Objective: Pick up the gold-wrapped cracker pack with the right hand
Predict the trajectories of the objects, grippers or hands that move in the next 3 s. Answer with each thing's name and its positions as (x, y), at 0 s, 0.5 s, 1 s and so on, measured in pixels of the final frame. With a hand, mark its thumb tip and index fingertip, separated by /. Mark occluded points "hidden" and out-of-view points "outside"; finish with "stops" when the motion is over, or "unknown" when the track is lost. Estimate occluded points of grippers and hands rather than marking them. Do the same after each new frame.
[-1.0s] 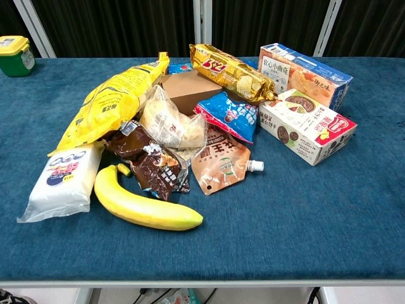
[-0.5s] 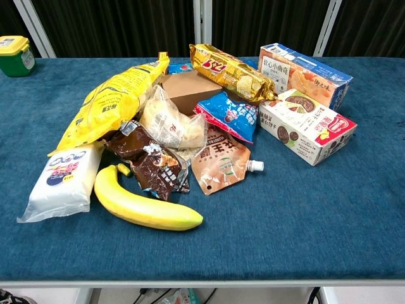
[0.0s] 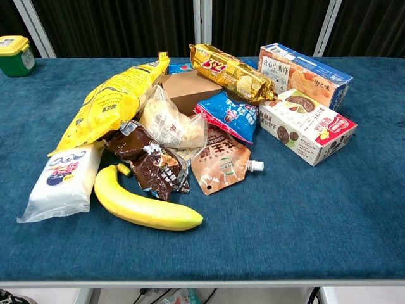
gold-wrapped cracker pack: (232, 73) (232, 73) (232, 73) (232, 73) (232, 74) (235, 70) (222, 31)
black five-fingered robot hand: outside (359, 70)/(375, 18) (254, 70)/(256, 10) (232, 81)/(242, 39) (224, 84)/(233, 54) (228, 76)/(232, 54) (209, 31)/(217, 18)

